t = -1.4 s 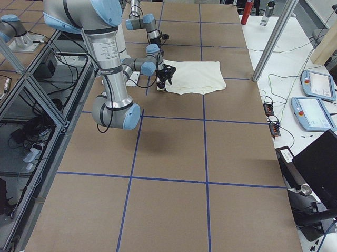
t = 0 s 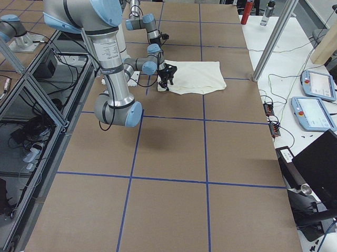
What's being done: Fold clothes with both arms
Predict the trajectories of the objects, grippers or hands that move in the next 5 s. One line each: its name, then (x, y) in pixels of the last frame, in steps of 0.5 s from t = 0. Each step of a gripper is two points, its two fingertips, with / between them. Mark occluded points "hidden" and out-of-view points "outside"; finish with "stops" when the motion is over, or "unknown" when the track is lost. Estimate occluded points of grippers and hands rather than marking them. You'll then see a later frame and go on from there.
cream shirt: (192, 77) (188, 75) (184, 73) (180, 72) (178, 74) (181, 76) (183, 77) (184, 78) stops
robot's left gripper: (162, 63)/(162, 63) (162, 63)/(162, 63) (158, 50)/(159, 50) (155, 40)/(155, 40) (159, 42)/(159, 42) (171, 46)/(172, 46) (181, 50)/(182, 50) (188, 55)/(188, 55) (190, 60)/(190, 60) (190, 58)/(191, 60) (191, 47)/(191, 52)
robot's right gripper: (172, 86)/(169, 89) (171, 86)/(171, 86) (170, 77)/(170, 78) (160, 68)/(159, 69) (162, 72)/(161, 73) (172, 77)/(172, 78) (182, 81)/(181, 82) (188, 84)/(188, 84) (189, 85)/(188, 86) (192, 84)/(189, 88) (189, 72)/(186, 81)

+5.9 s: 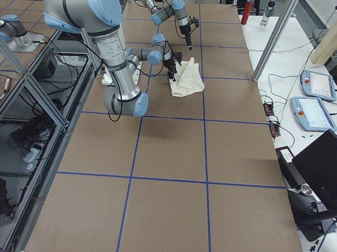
robot's left gripper: (191, 45)/(191, 50) (190, 45)/(190, 49) (190, 44)/(190, 49) (190, 44)/(190, 49) (186, 48)/(186, 52) (178, 58)/(179, 61) (179, 61)/(180, 63) (182, 60)/(183, 62) (184, 62)/(184, 64) stops
robot's right gripper: (177, 75)/(176, 82) (179, 79)/(178, 85) (191, 80)/(190, 87) (208, 82)/(207, 89) (211, 75)/(210, 83) (210, 73)/(208, 82) (209, 74)/(208, 83) stops

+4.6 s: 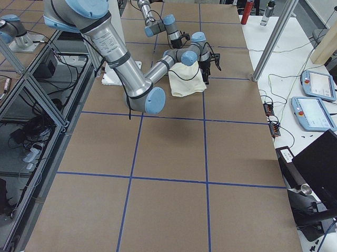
robot's left gripper: (183, 63)/(184, 64) (183, 63)/(183, 63) (182, 63)/(182, 63) (182, 62)/(183, 62) (182, 60)/(183, 61) (180, 56)/(181, 59) (178, 58)/(179, 61) (177, 62)/(177, 63) (177, 62)/(177, 62) (178, 61)/(178, 61) (178, 57)/(178, 60)

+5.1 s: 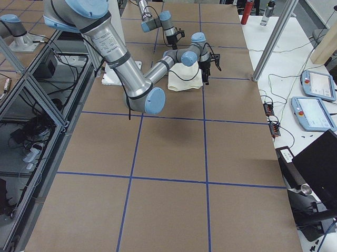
robot's left gripper: (178, 57)/(178, 60) (178, 60)/(179, 64) (177, 60)/(178, 64) (177, 59)/(178, 63) (183, 53)/(183, 57) (190, 29)/(187, 34) (198, 2)/(193, 8) outside outside outside outside
robot's right gripper: (209, 76)/(208, 85) (209, 76)/(208, 85) (209, 76)/(208, 85) (209, 77)/(208, 86) (210, 77)/(208, 86) (211, 82)/(211, 92) (202, 105)/(207, 117) (178, 139)/(179, 154) (159, 153)/(156, 170) (158, 158)/(155, 176) (158, 158)/(156, 176)

